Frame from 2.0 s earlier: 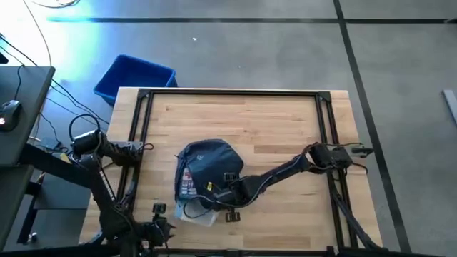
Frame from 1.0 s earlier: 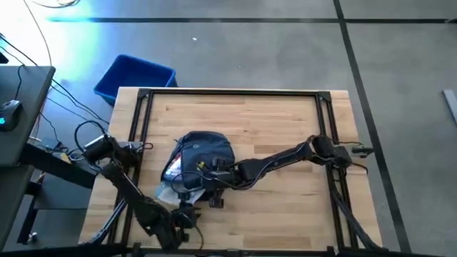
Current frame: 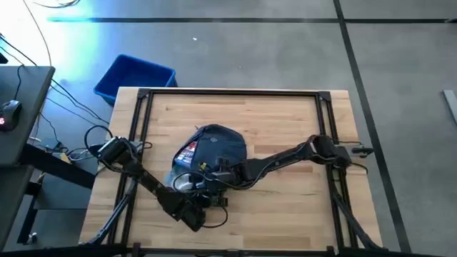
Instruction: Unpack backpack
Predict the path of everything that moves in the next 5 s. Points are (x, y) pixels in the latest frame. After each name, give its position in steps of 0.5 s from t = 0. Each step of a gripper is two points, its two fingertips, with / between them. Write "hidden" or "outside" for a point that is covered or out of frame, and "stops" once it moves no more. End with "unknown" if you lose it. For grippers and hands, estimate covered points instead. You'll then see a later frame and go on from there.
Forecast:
dark blue backpack: (211, 159) (214, 160) (209, 167) (210, 170) (218, 171) (221, 176) (219, 180) (218, 183) (212, 188) stops
clear plastic bag: (186, 177) (192, 176) (195, 184) (197, 187) (202, 187) (205, 193) (206, 198) (207, 201) (205, 207) stops
red and white printed package: (190, 155) (193, 157) (189, 169) (190, 172) (197, 171) (200, 175) (199, 179) (198, 182) (193, 186) stops
left gripper: (201, 183)/(207, 188) (206, 192)/(209, 194) (207, 201)/(209, 202) (207, 202)/(209, 204) (208, 202)/(210, 204) (207, 206)/(209, 207) (205, 210)/(207, 211) (203, 214)/(205, 215) (199, 221)/(201, 222) stops
right gripper: (191, 181)/(192, 185) (201, 184)/(202, 188) (204, 187)/(205, 191) (204, 190)/(206, 193) (210, 191)/(212, 195) (215, 194)/(217, 197) (215, 195)/(217, 199) (212, 196)/(215, 199) (210, 202)/(214, 205) (210, 197)/(215, 200) (220, 191)/(224, 199)

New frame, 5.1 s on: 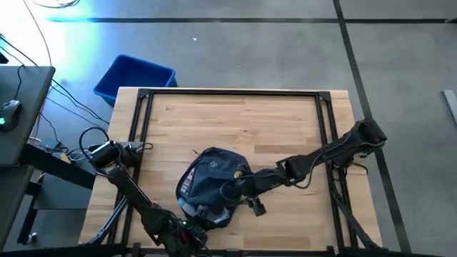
dark blue backpack: (213, 187) (212, 186) (214, 185) (216, 182) (218, 180) (220, 178) (222, 173) (224, 170) stops
clear plastic bag: (204, 207) (203, 206) (203, 204) (204, 201) (204, 198) (205, 195) (209, 192) (212, 191) (214, 191) (215, 193) (216, 194)
red and white printed package: (193, 184) (192, 184) (194, 181) (197, 178) (199, 175) (200, 174) (202, 172) (204, 171) (204, 171) stops
left gripper: (199, 220)/(201, 221) (199, 219)/(201, 221) (200, 216)/(202, 218) (202, 212)/(204, 214) (204, 208)/(206, 210) (207, 205)/(210, 206) (210, 202)/(214, 204) (208, 205)/(214, 210) (200, 189)/(208, 196) (208, 195)/(214, 200) (204, 189)/(209, 193)
right gripper: (222, 190)/(226, 198) (208, 201)/(212, 209) (207, 203)/(211, 210) (210, 201)/(213, 207) (213, 201)/(216, 206) (218, 201)/(220, 205) (217, 196)/(219, 200) (222, 195)/(224, 198) stops

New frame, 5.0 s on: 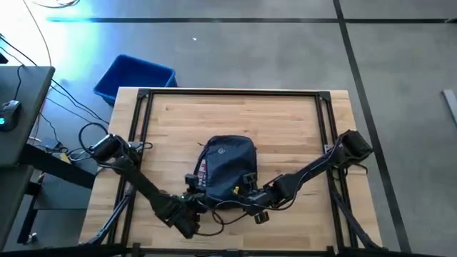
dark blue backpack: (226, 172) (228, 175) (228, 175) (232, 174) (235, 174) (241, 173) (259, 172) (259, 172) (260, 172) (261, 174) (263, 178)
clear plastic bag: (216, 194) (219, 198) (222, 200) (231, 201) (237, 201) (239, 201) hidden hidden hidden hidden hidden
red and white printed package: (206, 174) (208, 179) (211, 183) (217, 185) (222, 187) (224, 188) hidden hidden hidden hidden hidden
left gripper: (204, 189)/(209, 193) (215, 196)/(218, 200) (206, 199)/(211, 205) (203, 178)/(209, 184) (197, 173)/(201, 182) (223, 191)/(225, 197) (233, 198)/(236, 206) (212, 189)/(217, 198) (229, 185)/(232, 192) (239, 185)/(241, 189) (239, 190)/(241, 193)
right gripper: (224, 197)/(226, 201) (226, 197)/(227, 201) (229, 196)/(231, 199) (238, 190)/(240, 195) (247, 191)/(249, 196) (234, 197)/(235, 201) (254, 196)/(255, 200) (249, 199)/(251, 203) stops

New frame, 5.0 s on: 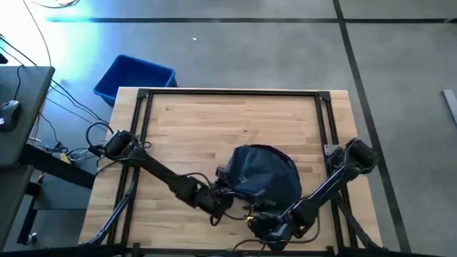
dark blue backpack: (263, 178) (265, 181) (266, 181) (263, 181) (257, 181) (252, 177) (247, 172) (242, 167) stops
left gripper: (239, 190)/(241, 193) (239, 194)/(240, 197) (239, 196)/(240, 198) (234, 195)/(235, 198) (226, 194)/(228, 197) (219, 190)/(222, 193) (214, 184)/(216, 189) (208, 179)/(210, 184) (231, 194)/(234, 197) (247, 186)/(249, 190) (248, 183)/(251, 187)
right gripper: (250, 201)/(252, 203) (244, 202)/(246, 204) (241, 203)/(243, 205) (243, 202)/(245, 204) (246, 200)/(249, 202) (248, 202)/(253, 202) (250, 204)/(258, 202) (252, 206)/(263, 202) (269, 199)/(278, 197) (269, 192)/(274, 191) (268, 193)/(273, 192)

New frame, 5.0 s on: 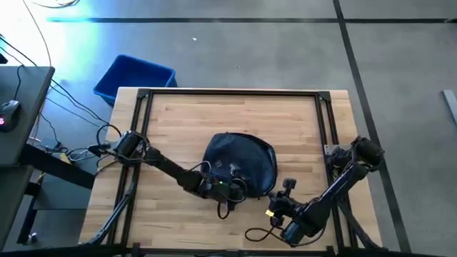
dark blue backpack: (240, 165) (239, 164) (237, 163) (236, 162) (234, 162) (232, 161) (231, 161) (230, 161) (228, 162) (225, 161) (223, 159)
left gripper: (248, 183)/(251, 187) (248, 184)/(251, 187) (248, 192)/(250, 196) (247, 195)/(249, 198) (246, 192)/(249, 195) (246, 188)/(248, 191) (244, 188)/(246, 191) (237, 192)/(239, 195) (230, 194)/(232, 197) (227, 192)/(230, 195) (224, 190)/(227, 193)
right gripper: (268, 193)/(273, 192) (262, 191)/(266, 189) (262, 191)/(267, 190) (265, 194)/(271, 192) (261, 191)/(266, 189) (257, 189)/(262, 187) (256, 188)/(260, 185) (263, 188)/(268, 185) (267, 187)/(273, 184) (258, 185)/(263, 182) (248, 183)/(252, 180)

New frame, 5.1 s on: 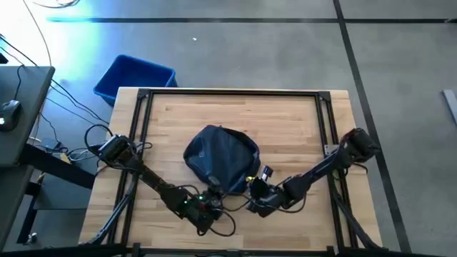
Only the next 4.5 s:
left gripper: (224, 190)/(226, 193) (221, 188)/(224, 191) (219, 187)/(222, 190) (217, 186)/(220, 188) (205, 176)/(209, 180) (194, 167)/(197, 172) (193, 174)/(198, 181) (215, 185)/(219, 190) (218, 189)/(221, 193) (208, 199)/(211, 201)
right gripper: (246, 183)/(250, 179) (240, 184)/(244, 181) (235, 186)/(238, 183) (229, 187)/(232, 185) (230, 187)/(234, 185) (231, 188)/(235, 184) (228, 188)/(233, 184) (228, 192)/(232, 188) (229, 189)/(233, 186) (235, 180)/(239, 176)

